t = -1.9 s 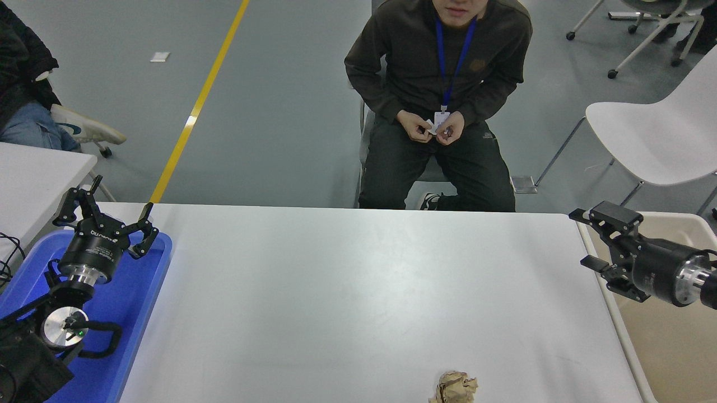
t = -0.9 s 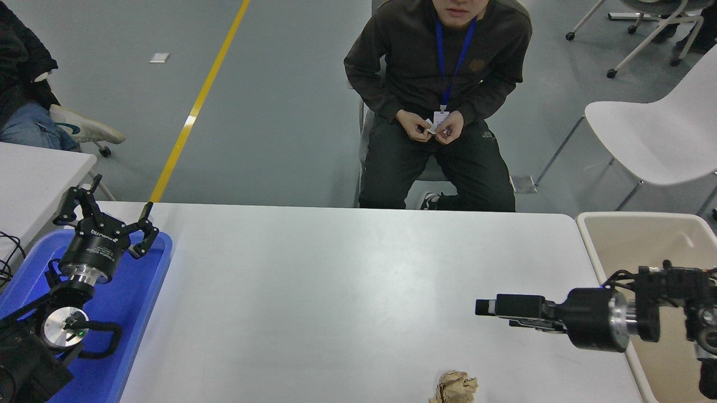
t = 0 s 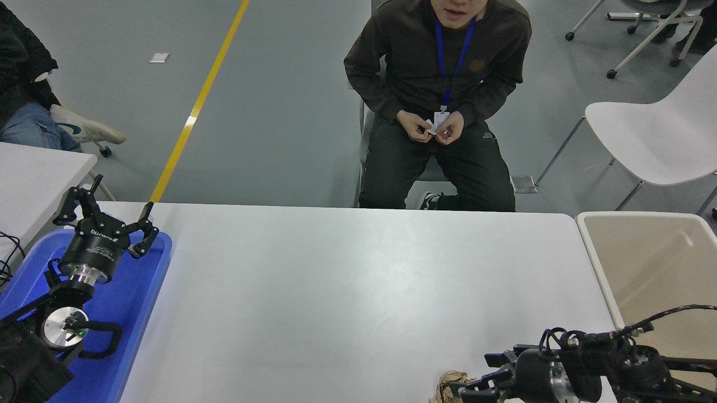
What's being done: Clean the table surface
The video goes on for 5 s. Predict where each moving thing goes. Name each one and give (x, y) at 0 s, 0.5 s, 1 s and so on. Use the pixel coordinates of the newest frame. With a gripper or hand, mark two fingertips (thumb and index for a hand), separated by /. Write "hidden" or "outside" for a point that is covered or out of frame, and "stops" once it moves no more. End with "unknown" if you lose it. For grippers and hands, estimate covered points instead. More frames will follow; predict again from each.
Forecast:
crumpled brown paper ball: (454, 391) (454, 391) (454, 391) (454, 391) (453, 392) (448, 388) (451, 362) (461, 323) (487, 262) (528, 205) (573, 163)
robot's right gripper: (447, 392)/(479, 365) (425, 391)/(455, 363) (432, 402)/(461, 371) outside/(459, 376) (431, 386)/(432, 386) (436, 392)/(436, 392) (437, 351)/(437, 351) (454, 307)/(454, 307) (483, 244)/(483, 244) (527, 182)/(527, 182) (578, 138)/(578, 138)

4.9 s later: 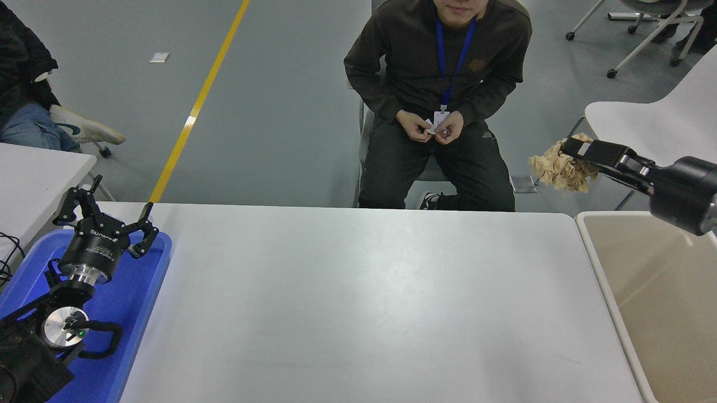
crumpled brown paper ball: (565, 166) (605, 150) (674, 140) (704, 150) (712, 189) (698, 245) (689, 267) (678, 283) (660, 299) hidden hidden
robot's right gripper: (567, 143)/(567, 143) (627, 128)/(627, 128) (696, 117)/(696, 117) outside outside (713, 239)/(713, 239) (699, 264)/(699, 264) (688, 279)/(688, 279) (692, 263)/(713, 303) (698, 260)/outside outside

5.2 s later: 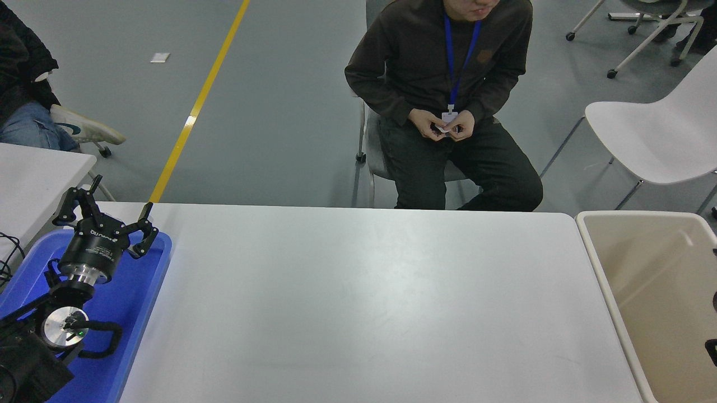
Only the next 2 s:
left hand: (445, 124)/(440, 135) (456, 130)/(451, 139) (464, 135)/(459, 142) stops
right hand: (448, 127)/(451, 134) (462, 130)/(463, 137) (485, 112)/(489, 118) (523, 38)/(536, 42) (524, 9)/(536, 1)
robot's right gripper: outside (702, 218)/(678, 257) (660, 173)/(612, 199) (610, 157)/(561, 179) (590, 164)/(546, 189)

